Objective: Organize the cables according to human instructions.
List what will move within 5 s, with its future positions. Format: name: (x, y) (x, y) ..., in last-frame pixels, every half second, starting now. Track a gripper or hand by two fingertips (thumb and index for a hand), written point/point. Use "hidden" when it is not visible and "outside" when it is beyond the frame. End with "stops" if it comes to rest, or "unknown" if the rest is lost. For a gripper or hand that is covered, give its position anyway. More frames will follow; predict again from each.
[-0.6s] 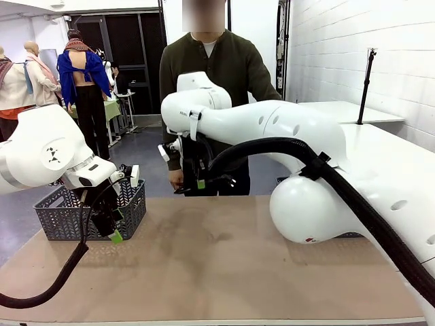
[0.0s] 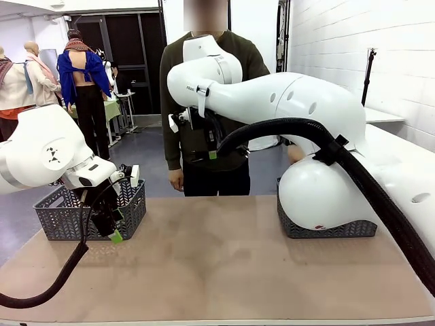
bundled black power cable: (219, 154) (222, 151) (225, 149) (228, 144) (234, 132) (240, 134) (250, 138) (270, 145) (299, 153) (310, 158) (314, 161)
hand on the right: (292, 163)/(300, 167) (285, 167)/(293, 171) (279, 172)/(287, 174) (269, 176)/(276, 178) (249, 177)/(252, 182) stops
robot's right gripper: (214, 155)/(214, 158) (218, 146)/(219, 149) (222, 146)/(222, 149) (222, 146)/(222, 149) (226, 129)/(226, 133) (228, 128)/(228, 131) (241, 138)/(241, 140) (260, 140)/(260, 143) (292, 152)/(291, 156) (301, 157)/(301, 161) (300, 157)/(300, 161)

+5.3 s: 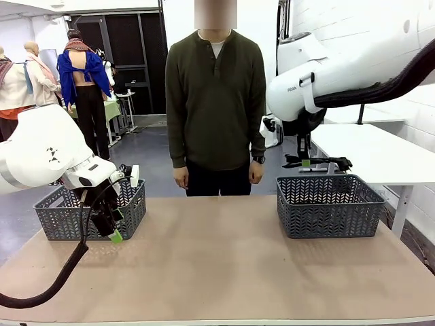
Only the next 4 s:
bundled black power cable: (317, 163) (326, 175) (327, 182) (326, 191) (324, 201) (324, 207) stops
hand on the left: (186, 185)/(187, 190) (186, 185)/(186, 190) (182, 186)/(182, 191) (176, 187)/(176, 192) (170, 188)/(171, 193) (170, 189)/(170, 194) (184, 190)/(184, 195) (195, 190)/(195, 195) (197, 189)/(197, 194)
hand on the right: (249, 179)/(251, 183) (251, 180)/(252, 184) (245, 179)/(247, 183) (240, 179)/(242, 183) (235, 180)/(236, 184) (236, 182)/(237, 186) (251, 186)/(251, 190) (263, 188)/(264, 192) (268, 190)/(269, 194)
robot's right gripper: (306, 160)/(305, 164) (318, 173)/(318, 177) (319, 180)/(319, 184) (320, 189)/(320, 194) (321, 192)/(322, 196) (321, 180)/(321, 192) (321, 171)/(320, 187) stops

